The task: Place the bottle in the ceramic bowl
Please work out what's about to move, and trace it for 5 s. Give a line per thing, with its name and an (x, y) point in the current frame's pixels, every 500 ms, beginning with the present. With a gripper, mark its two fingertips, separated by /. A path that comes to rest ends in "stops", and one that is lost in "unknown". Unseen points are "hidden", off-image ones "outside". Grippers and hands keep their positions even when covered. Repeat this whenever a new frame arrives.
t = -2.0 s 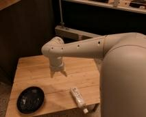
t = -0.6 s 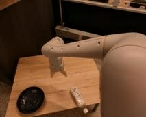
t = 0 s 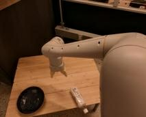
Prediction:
robot's right gripper: (52, 76)/(66, 75) (51, 78)/(65, 75) (51, 78)/(65, 75) (53, 81)/(67, 76) (59, 86)/(72, 80) (64, 90)/(77, 84) (69, 92)/(82, 86) (69, 92)/(82, 87) (67, 90)/(79, 84) (67, 90)/(78, 83) (71, 91)/(81, 84)

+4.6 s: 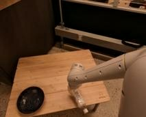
clear plastic bottle with white cap: (79, 100) (79, 100) (80, 100) (79, 99) (73, 93) (62, 85) (48, 80) (37, 79) (32, 84) (32, 88) (34, 90)
robot's right gripper: (68, 90)/(79, 84) (71, 92)/(81, 85) (72, 92)/(78, 88) (74, 90)/(75, 89) (69, 84)/(70, 84) (57, 74)/(58, 73) (43, 68)/(44, 67) (31, 69)/(31, 69) (25, 74)/(26, 74) (24, 79)/(25, 78) (23, 83)/(29, 79)

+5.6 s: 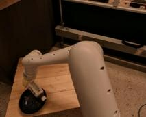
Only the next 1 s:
clear plastic bottle with white cap: (36, 91) (31, 95) (29, 97)

